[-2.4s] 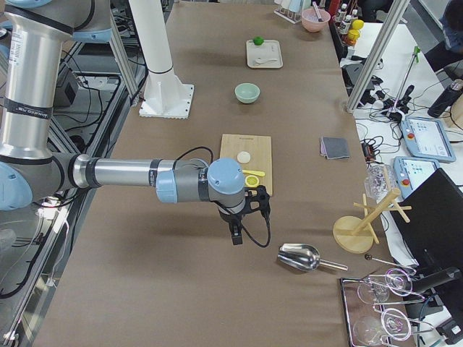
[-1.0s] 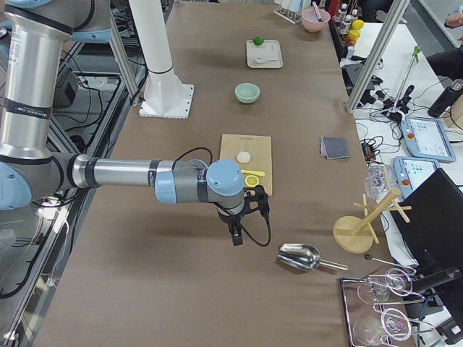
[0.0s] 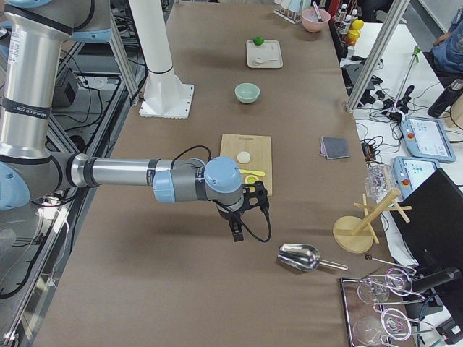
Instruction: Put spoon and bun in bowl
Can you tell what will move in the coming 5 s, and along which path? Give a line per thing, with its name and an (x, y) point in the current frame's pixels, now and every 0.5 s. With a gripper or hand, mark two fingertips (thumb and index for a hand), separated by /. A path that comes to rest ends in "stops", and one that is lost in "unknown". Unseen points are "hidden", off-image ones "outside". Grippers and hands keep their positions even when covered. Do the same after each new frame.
white spoon: (265, 61) (265, 61) (265, 61) (265, 61) (265, 61) (265, 61) (265, 64) (265, 69) (264, 74) (261, 80) (258, 86)
human hand on the left: (438, 43)/(433, 45) (435, 43)/(430, 44) (432, 43)/(426, 43) (429, 44)/(423, 43) (427, 47)/(421, 46) (425, 48)/(419, 48) (423, 46)/(416, 46) (420, 41)/(414, 41) (418, 35)/(411, 37) (418, 24)/(411, 26) (419, 12)/(413, 14)
robot's left gripper: outside outside (264, 17)/(265, 23) (267, 40)/(268, 47) (267, 49)/(268, 55) (266, 56)/(267, 61) (265, 59)/(265, 62) (267, 59)/(267, 60) (267, 71)/(267, 72) (258, 83)/(259, 85) (255, 83)/(256, 88)
robot's right gripper: (233, 210)/(239, 235) (242, 180)/(245, 204) (249, 154)/(250, 174) (249, 146)/(249, 165) (249, 144)/(249, 163) (250, 144)/(250, 162) (250, 144)/(250, 162) (250, 144)/(250, 162) (250, 141)/(250, 159) (248, 141)/(248, 158) (245, 143)/(245, 160)

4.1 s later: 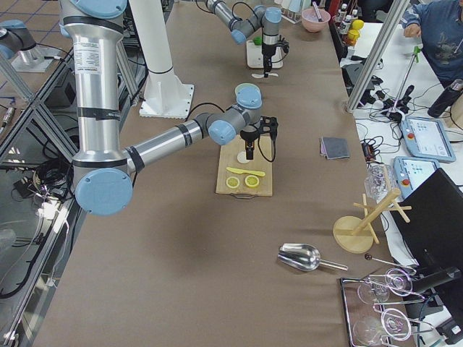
white spoon: (264, 75) (261, 81) (258, 87) (256, 90) (256, 90) (255, 90) (255, 90) (255, 90) (255, 90) hidden hidden
round white bun: (244, 157) (244, 157) (244, 157) (245, 151) (246, 140) (247, 130) (244, 108) (242, 92) (243, 93) hidden hidden
human hand on the left: (417, 35)/(410, 36) (418, 23)/(412, 24) (419, 10)/(413, 12) outside outside outside outside outside outside outside (421, 30)/(414, 31)
robot's left gripper: (265, 74)/(266, 75) (257, 84)/(258, 86) (255, 82)/(257, 88) (259, 75)/(261, 81) (261, 73)/(263, 79) (263, 66)/(265, 73) (266, 39)/(266, 44) (267, 29)/(266, 35) (267, 29)/(266, 34) (270, 24)/(269, 29) (272, 5)/(268, 12)
robot's right gripper: (250, 141)/(250, 159) (247, 141)/(247, 158) (245, 144)/(245, 160) (242, 147)/(243, 161) (241, 151)/(242, 160) (244, 143)/(244, 147) (244, 107)/(243, 110) (244, 86)/(243, 88) (245, 81)/(243, 88) (252, 91)/(248, 104) (265, 138)/(268, 154)

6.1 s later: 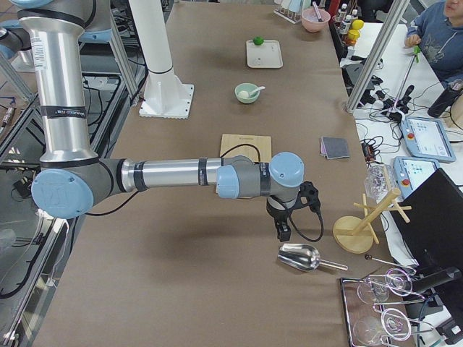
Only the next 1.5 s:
human hand on the left: (415, 44)/(408, 46) (410, 48)/(403, 51) (410, 49)/(403, 52) (407, 49)/(399, 51)
robot's right gripper: (273, 211)/(280, 236) (277, 208)/(285, 232) (268, 210)/(275, 234) (257, 213)/(261, 239)

